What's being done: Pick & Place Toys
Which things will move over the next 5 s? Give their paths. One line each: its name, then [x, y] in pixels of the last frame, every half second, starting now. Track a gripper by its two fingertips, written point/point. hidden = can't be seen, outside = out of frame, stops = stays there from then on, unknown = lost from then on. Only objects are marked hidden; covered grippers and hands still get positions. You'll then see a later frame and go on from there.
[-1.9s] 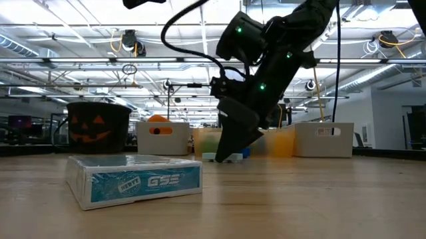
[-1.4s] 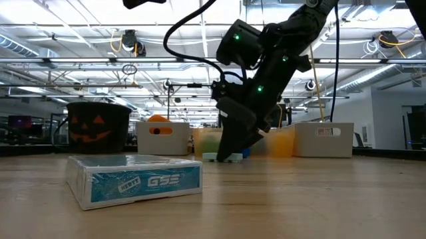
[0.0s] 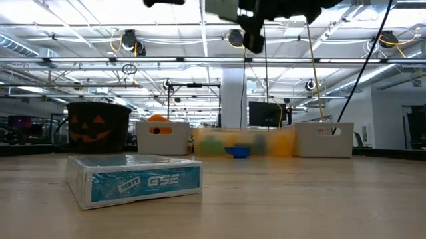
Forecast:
pale green toy block: [222, 7] hidden hidden hidden hidden hidden hidden hidden [210, 33] [223, 67] [215, 99]
robot's left gripper: [184, 2]/outside outside outside/[196, 7] outside/[200, 8] outside/[200, 5] outside outside outside/[197, 2] [207, 18]/[207, 20] [222, 75]/[223, 75] [220, 106]/[222, 105]
robot's right gripper: [221, 0]/[220, 16] outside outside outside outside outside outside outside/[203, 4] [238, 5]/[233, 28] [247, 16]/[244, 38] [249, 35]/[249, 55]

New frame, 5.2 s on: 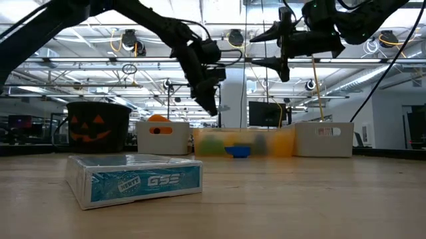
pale green toy block: [212, 112] [212, 129] [212, 133] stops
blue toy block: [238, 152] [238, 152] [238, 152] [238, 152] [238, 152] [238, 152] [238, 152] [238, 152] [248, 151] [257, 151] [258, 151]
robot's left gripper: [214, 114]/[217, 113] [215, 130]/[217, 130] [214, 134]/[216, 134] [220, 97]/[225, 92] [200, 20]/[199, 4] [166, 17]/outside [164, 10]/outside [167, 7]/outside [167, 9]/outside [167, 10]/outside [169, 13]/outside
robot's right gripper: [250, 41]/[251, 60] [250, 45]/[252, 64] [250, 46]/[252, 65] [250, 46]/[252, 65] [244, 34]/[244, 56] [247, 74]/[254, 90] [233, 125]/[244, 131] [216, 133]/[229, 139] [220, 139]/[233, 150] [202, 92]/[211, 112] [249, 114]/[258, 119]

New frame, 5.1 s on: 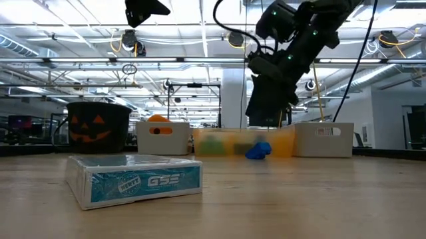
blue toy block: [258, 151] [258, 151] [259, 151] [259, 151] [258, 151] [245, 129] [229, 82] [242, 81] [253, 109] [253, 133] [254, 136]
robot's left gripper: [169, 14]/outside [169, 16]/outside [167, 18]/outside [167, 18]/outside [167, 18]/outside [167, 18]/outside [168, 17]/outside [169, 20]/[169, 3] [170, 22]/[170, 6] [171, 28]/[172, 13] [171, 28]/[172, 13]
robot's right gripper: [248, 117]/[258, 122] [252, 142]/[262, 144] [254, 146]/[265, 146] [257, 149]/[268, 150] [261, 151]/[268, 151] [247, 137]/[253, 138] [225, 75]/[231, 81] [240, 75]/[246, 79] [250, 110]/[256, 112] [254, 131]/[259, 132] [250, 129]/[258, 131]

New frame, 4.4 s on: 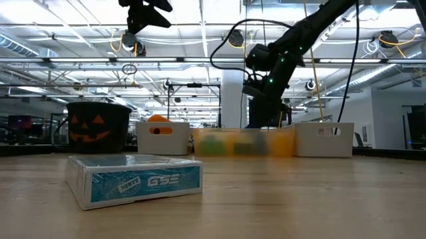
blue toy block: [252, 132] [254, 136] [256, 139] stops
robot's left gripper: [171, 27]/[172, 12] [171, 28]/[172, 13] [171, 27]/[173, 12] [180, 15]/outside [182, 13]/outside [182, 13]/outside [182, 13]/outside [184, 9]/outside outside outside outside
robot's right gripper: [252, 127]/[257, 129] [251, 129]/[257, 131] [240, 108]/[250, 113] [215, 35]/[221, 49] [203, 1]/[207, 22] outside/[203, 2] outside outside outside outside outside

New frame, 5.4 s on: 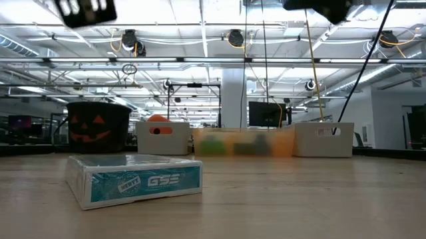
teal and white card game box: [134, 181] [134, 181] [141, 179] [149, 177] [154, 175] [156, 175] [187, 172] [209, 171] [210, 171] [214, 170] [220, 170]
robot's left gripper: outside [84, 108]/[67, 64] [91, 155]/[81, 124] [178, 149]/[188, 123] [176, 124]/[186, 84] [83, 151]/[89, 111] [121, 163]/[133, 139] [171, 149]/[189, 120] [143, 156]/[157, 125] [164, 155]/[179, 127] [188, 146]/[205, 117]
robot's right gripper: outside/[286, 8] outside/[317, 25] outside/[316, 25] outside/[314, 27] outside/[312, 28] outside/[311, 29] outside/[307, 31] stops

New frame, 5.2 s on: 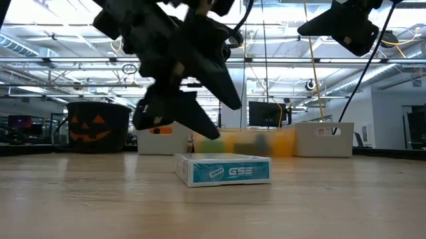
teal and white card game box: [222, 169] [222, 169] [227, 169] [232, 169] stops
robot's left gripper: [213, 136]/[232, 108] [153, 150]/[169, 117] [173, 160]/[186, 140] [213, 138]/[230, 112] [234, 28]/outside outside outside outside outside outside outside
robot's right gripper: outside/[301, 34] outside/[299, 34] outside/[299, 34] outside/[300, 36] outside/[288, 5] outside/[238, 1] [160, 70]/[191, 97] [186, 111]/[221, 130] [179, 105]/[224, 132] [174, 97]/[238, 136] [142, 68]/[201, 118]

